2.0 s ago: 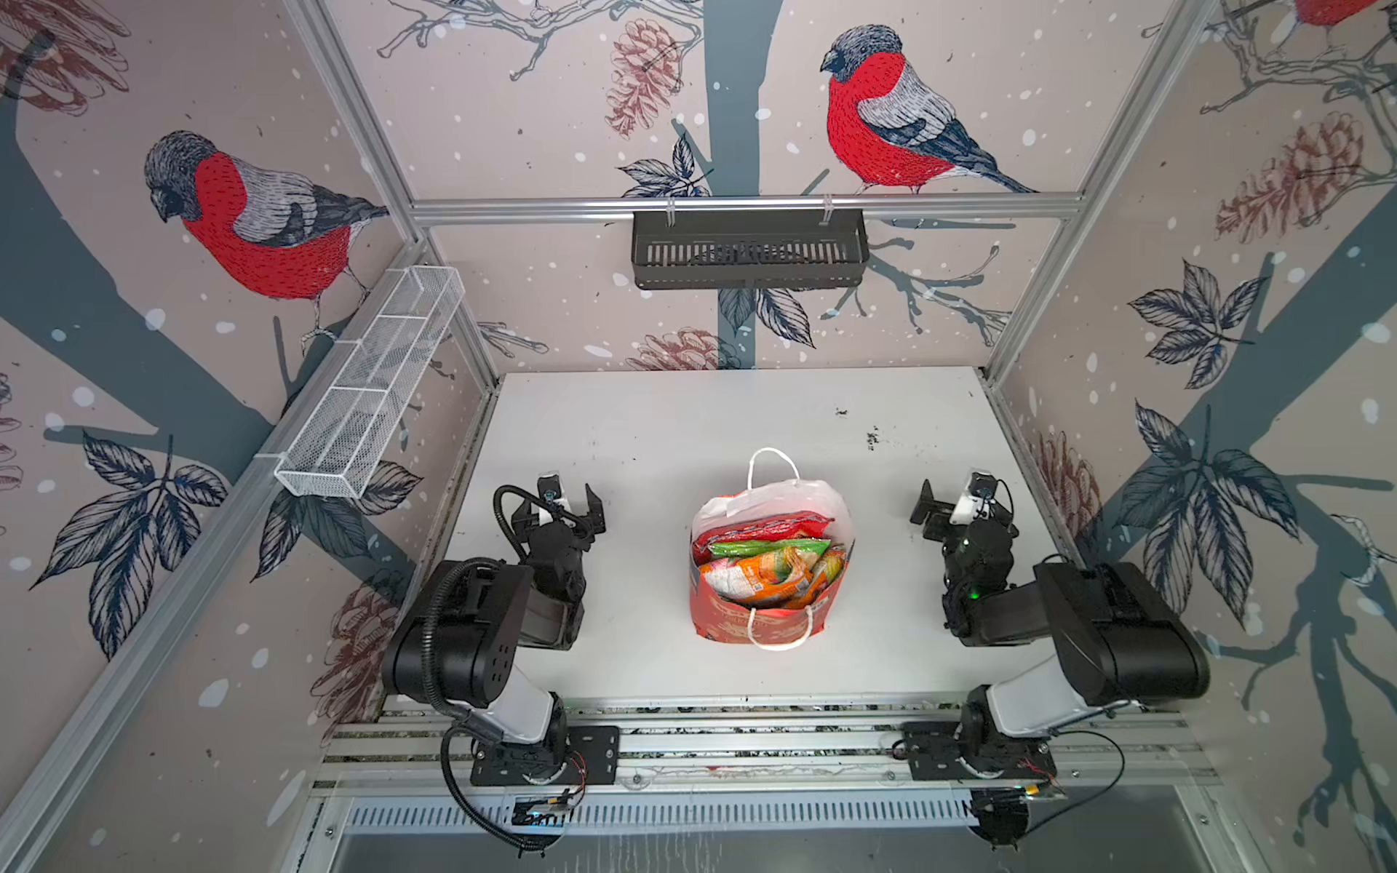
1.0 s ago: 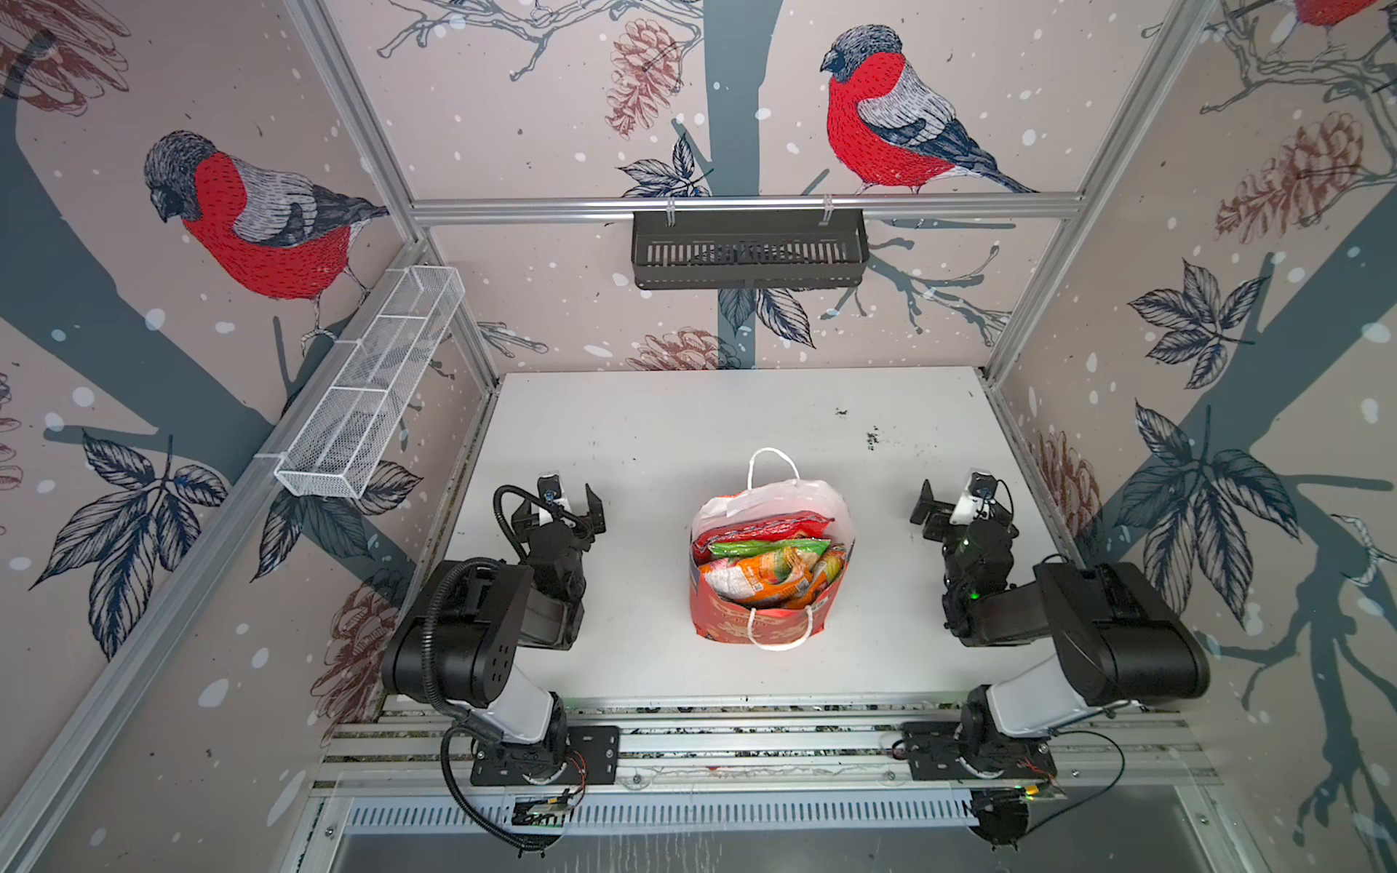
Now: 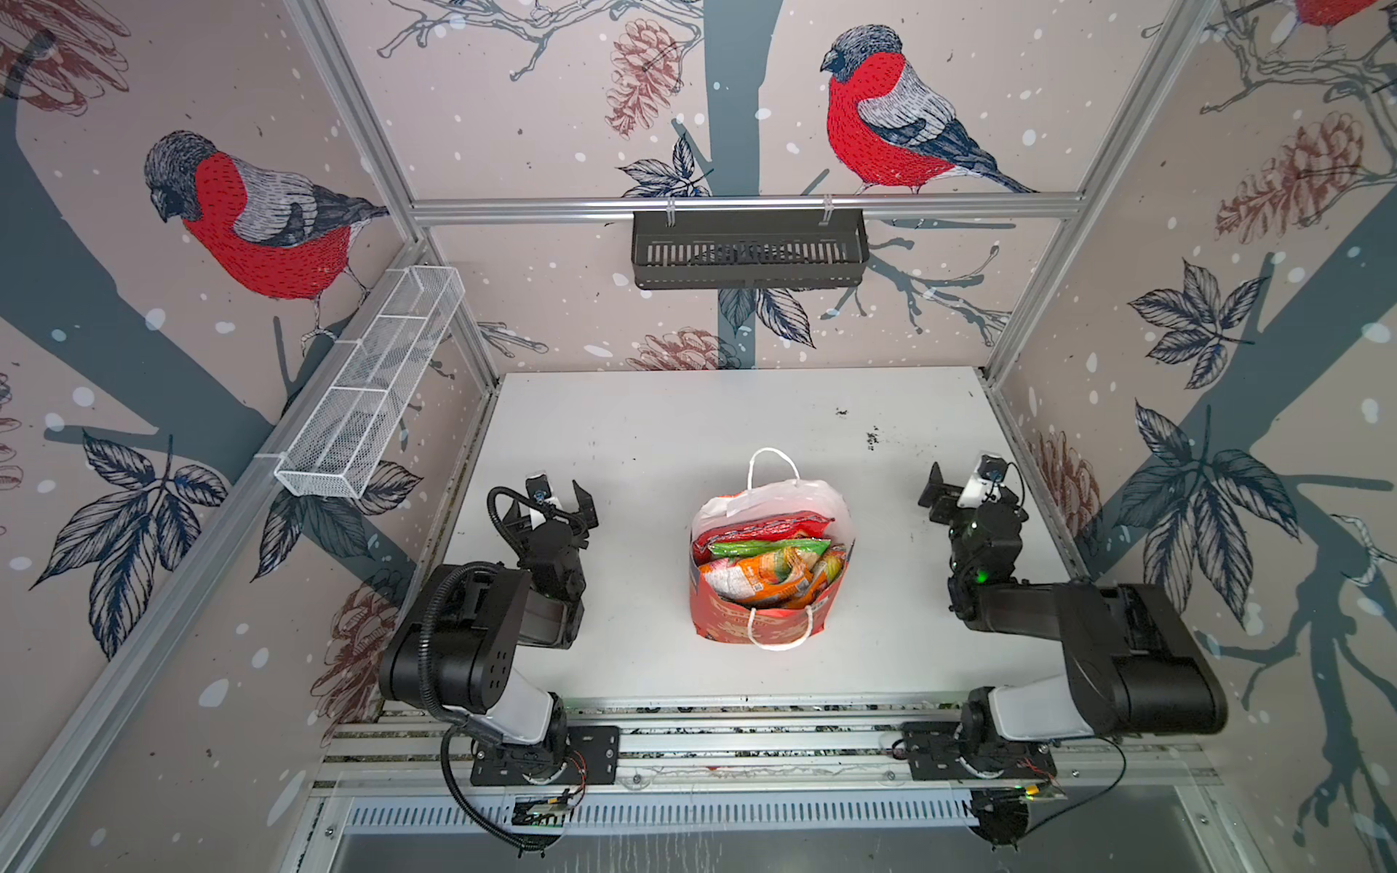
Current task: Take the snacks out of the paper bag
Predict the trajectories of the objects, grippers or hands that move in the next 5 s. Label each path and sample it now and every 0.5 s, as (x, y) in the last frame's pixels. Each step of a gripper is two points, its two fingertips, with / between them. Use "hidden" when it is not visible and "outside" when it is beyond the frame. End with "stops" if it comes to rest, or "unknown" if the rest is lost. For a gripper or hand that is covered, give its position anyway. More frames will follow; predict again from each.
robot's left gripper: (518, 500)/(571, 485) (521, 496)/(572, 483) (549, 422)/(607, 421) (572, 431)/(629, 434) (590, 445)/(645, 448) (588, 445)/(644, 450) (592, 450)/(648, 455) stops
robot's right gripper: (936, 467)/(988, 478) (938, 437)/(991, 444) (903, 435)/(953, 437) (863, 434)/(905, 422) (795, 502)/(815, 481) (783, 542)/(801, 514) (782, 551)/(797, 520) (785, 563)/(798, 532) (776, 567)/(788, 539) (777, 563)/(781, 553) (784, 550)/(784, 550)

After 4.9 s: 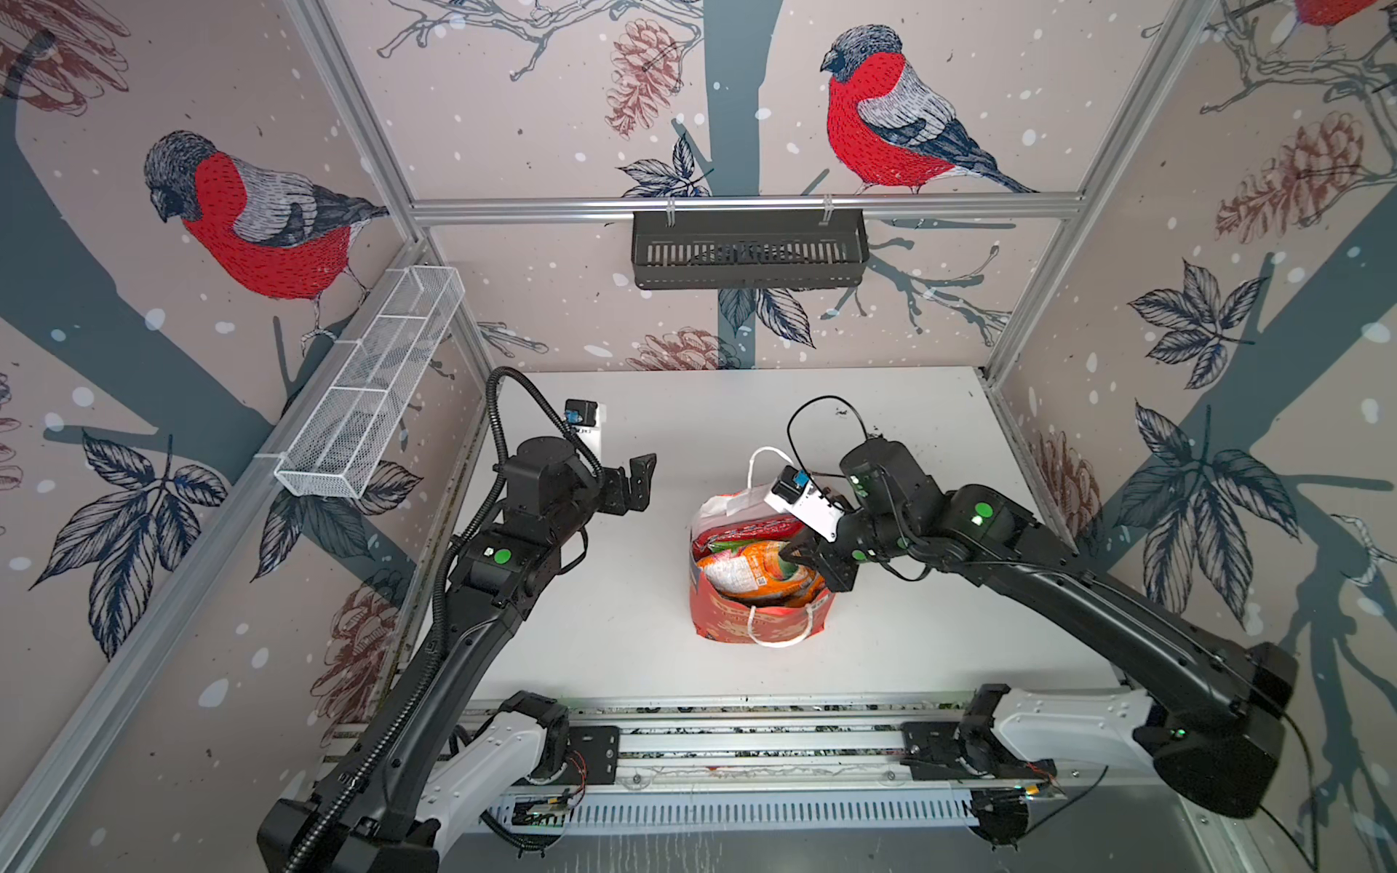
orange snack packet: (755, 570) (760, 519) (843, 443) (899, 441) (895, 465) (882, 485) (858, 509) stops
small green snack packet: hidden (749, 589) (749, 589) (749, 589) (749, 589) (749, 589) (749, 589) (747, 578) hidden (740, 565) (740, 551)
robot's left gripper: (598, 450)/(653, 457) (599, 450)/(653, 457) (598, 447)/(652, 455) (600, 450)/(655, 459) (610, 461)/(660, 471) (639, 475)/(680, 490) (683, 504)/(704, 515) (697, 513)/(700, 515) (694, 504)/(694, 504) (705, 486)/(705, 486) (725, 462)/(725, 462)
robot's right gripper: (782, 555)/(782, 555) (802, 505)/(802, 505) (891, 427)/(891, 427) (944, 420)/(944, 420) (910, 467)/(910, 467) (903, 496)/(917, 503) (899, 446)/(923, 447) (865, 479)/(892, 472) (860, 487)/(888, 479) (858, 485)/(886, 476) (844, 490)/(870, 478)

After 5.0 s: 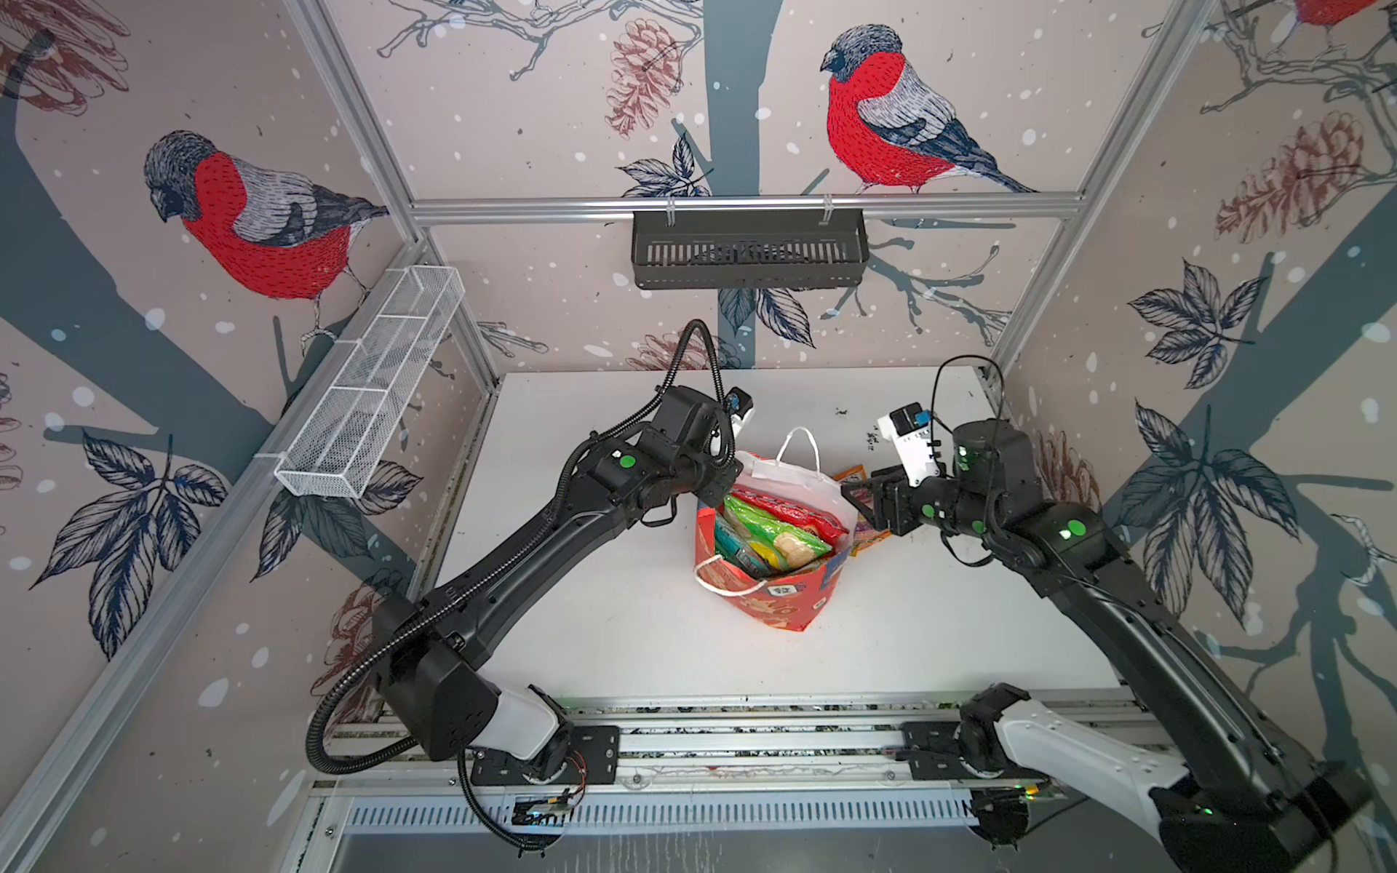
red paper bag: (773, 539) (781, 522) (782, 493) (787, 491) (788, 491) (788, 491) (787, 490) (785, 486) (775, 485) stops
small green snack packet: (740, 550) (744, 524) (748, 485) (754, 475) (755, 474) (755, 474) (753, 471) (747, 463) stops
robot's left gripper: (727, 460)/(727, 460) (751, 433)/(751, 433) (770, 407)/(770, 407) (776, 372)/(788, 384) (732, 339)/(745, 347) (649, 481)/(663, 482) (684, 501)/(698, 500) (719, 505)/(730, 505) (718, 484)/(729, 484) (658, 438)/(669, 438) (736, 342)/(745, 344)
robot's right gripper: (843, 490)/(869, 478) (830, 488)/(857, 475) (830, 477)/(859, 464) (852, 448)/(883, 442) (852, 432)/(882, 424) (870, 445)/(899, 442) (864, 482)/(883, 488) (830, 517)/(848, 522) (810, 534)/(828, 537) (868, 463)/(888, 471) (872, 363)/(891, 373)

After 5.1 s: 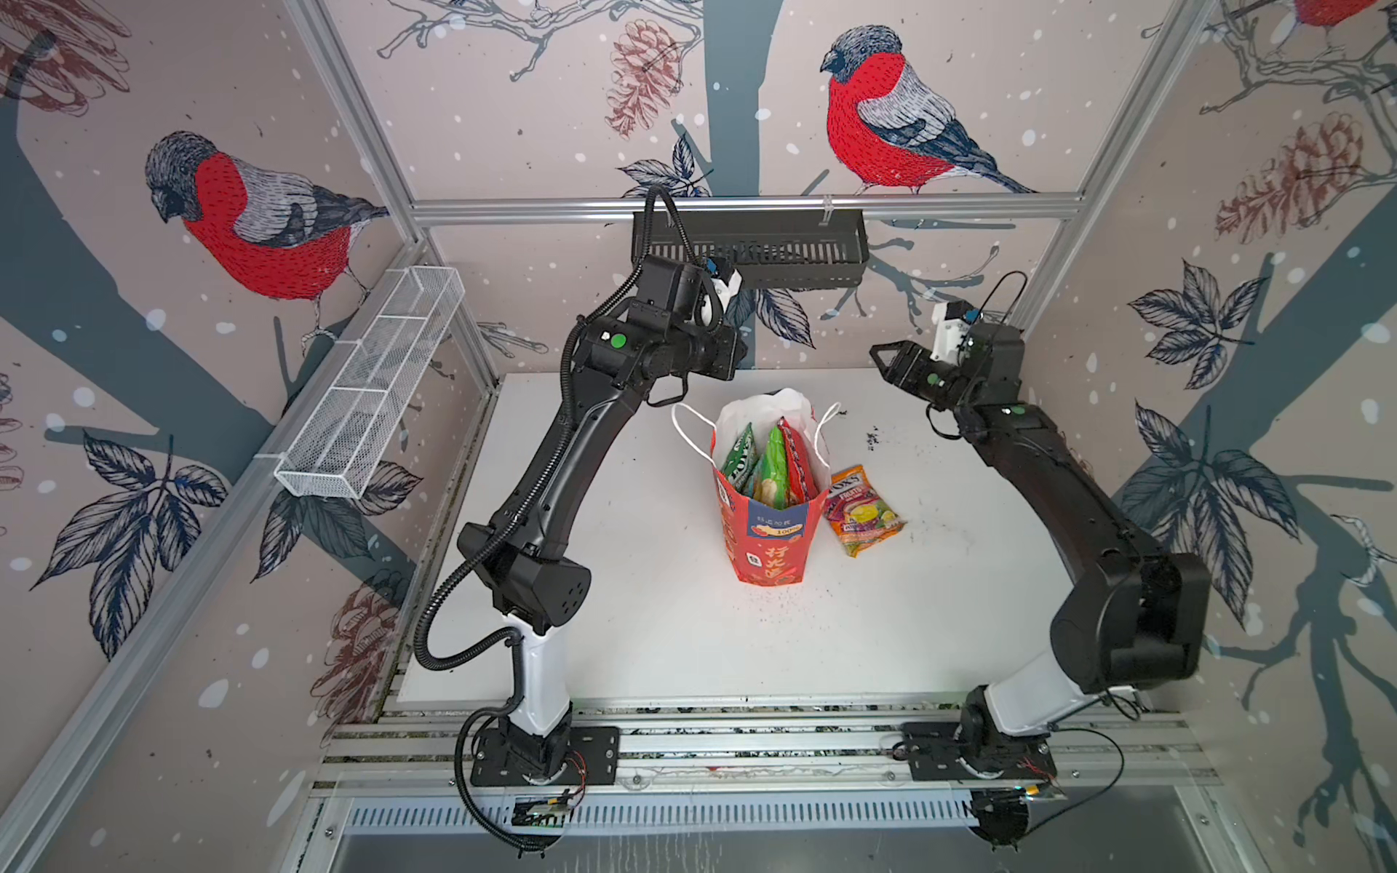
red paper bag: (771, 485) (771, 485) (771, 485) (770, 485) (767, 486) (765, 487) (764, 487) (766, 485) (740, 489) (731, 485) (728, 481)
small green snack packet: (740, 458) (740, 458) (740, 458) (739, 461) (737, 464) (734, 465) (733, 465) (744, 458) (718, 458) (709, 458) (706, 452)
robot's left gripper: (737, 347)/(746, 350) (741, 394)/(742, 395) (778, 419)/(781, 420) (747, 427)/(752, 428) (740, 436)/(750, 439) (735, 437)/(747, 441) (742, 445)/(743, 445) (754, 430)/(754, 430) (743, 432)/(743, 432) (724, 433)/(724, 433) (718, 429)/(718, 429)
robot's right gripper: (872, 351)/(891, 360) (843, 354)/(863, 363) (860, 370)/(880, 381) (866, 374)/(885, 385) (868, 373)/(887, 384) (873, 374)/(892, 385) (882, 377)/(901, 389) (885, 374)/(905, 385) (839, 387)/(859, 393) (775, 419)/(796, 417) (765, 429)/(782, 426)

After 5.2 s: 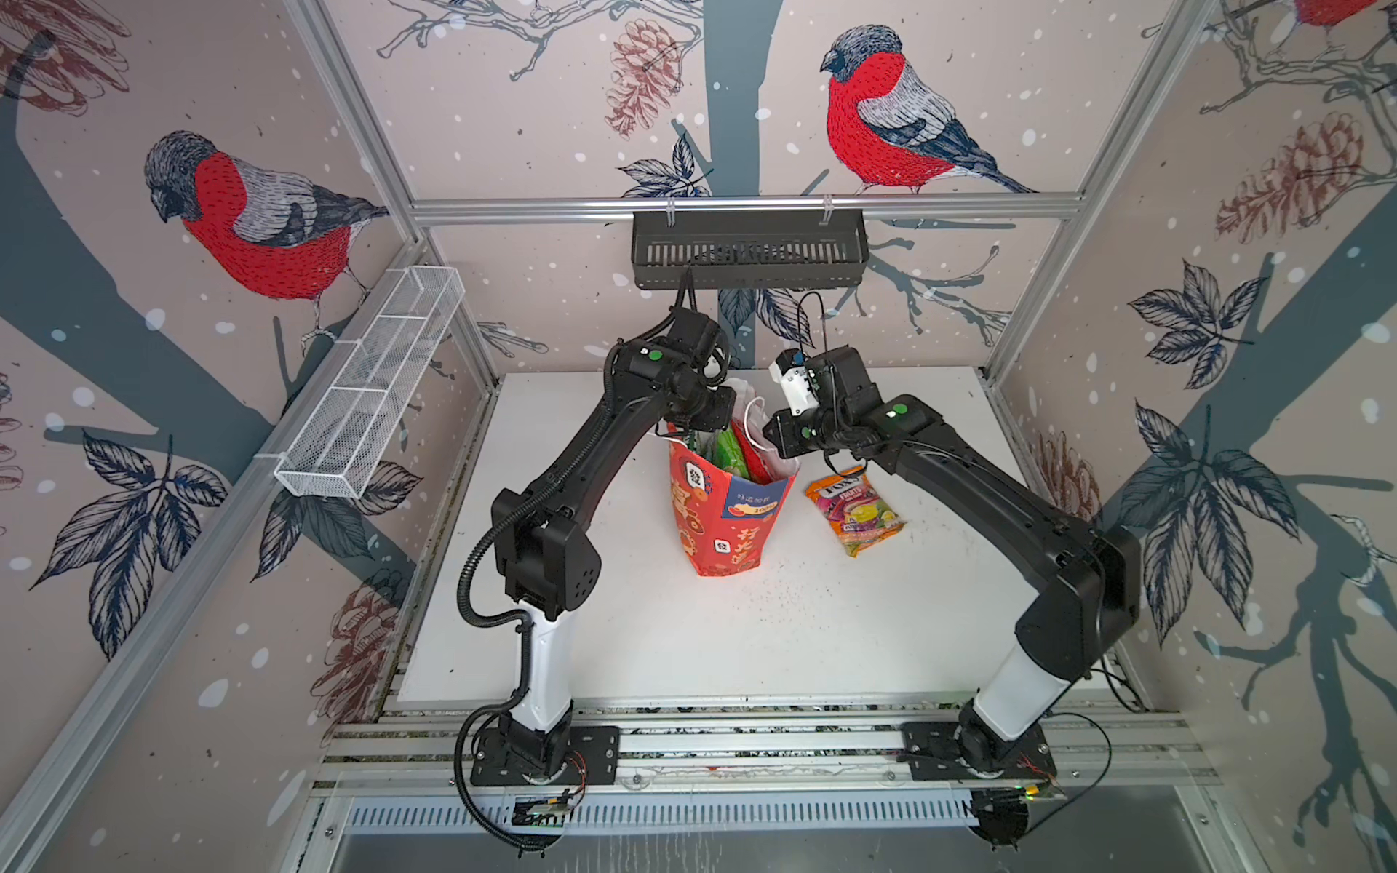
red paper bag: (727, 480) (716, 474) (712, 471) (692, 476) (685, 478) (685, 478) (685, 478) (688, 476) (699, 466) (718, 461) (721, 466)
small green snack packet: (705, 450) (696, 438) (691, 436) (667, 446) (659, 450) (659, 450) (658, 454) (661, 452) (681, 431) (710, 428) (715, 431)
robot's left gripper: (720, 420)/(720, 421) (717, 407)/(717, 407) (712, 405)/(712, 405) (697, 400)/(710, 401) (681, 345)/(688, 345) (613, 409)/(629, 407) (611, 423)/(629, 420) (628, 439)/(631, 439) (652, 411)/(653, 411) (697, 396)/(697, 396) (701, 405)/(701, 405)
robot's right gripper: (763, 433)/(769, 432) (756, 422)/(760, 421) (745, 424)/(761, 419) (734, 423)/(754, 416) (735, 372)/(756, 365) (664, 390)/(681, 382) (656, 434)/(675, 426) (659, 431)/(678, 426) (698, 423)/(716, 420) (728, 413)/(744, 411) (728, 433)/(742, 432)

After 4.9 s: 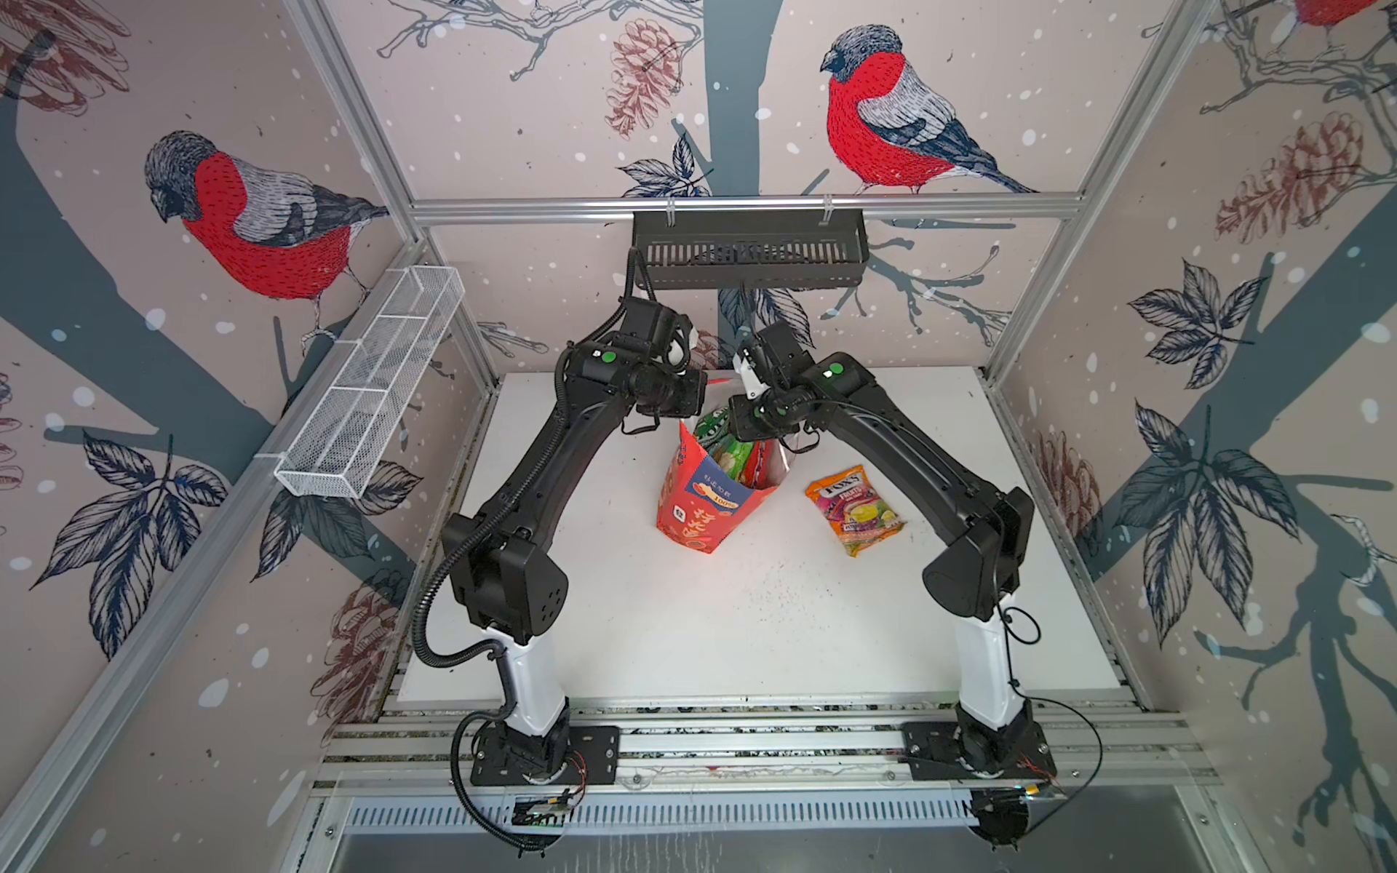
small green snack packet: (714, 430) (720, 438) (724, 439) (729, 440) (730, 437) (729, 430) (729, 423) (750, 394) (816, 364) (903, 406) (912, 478)
robot's right gripper: (731, 428)/(745, 427) (719, 432)/(734, 435) (725, 418)/(740, 423) (724, 416)/(739, 422) (732, 416)/(732, 416) (741, 405)/(741, 405) (746, 393)/(746, 393) (744, 364)/(744, 364) (841, 303)/(841, 303) (927, 389)/(927, 389) (923, 443)/(923, 443)

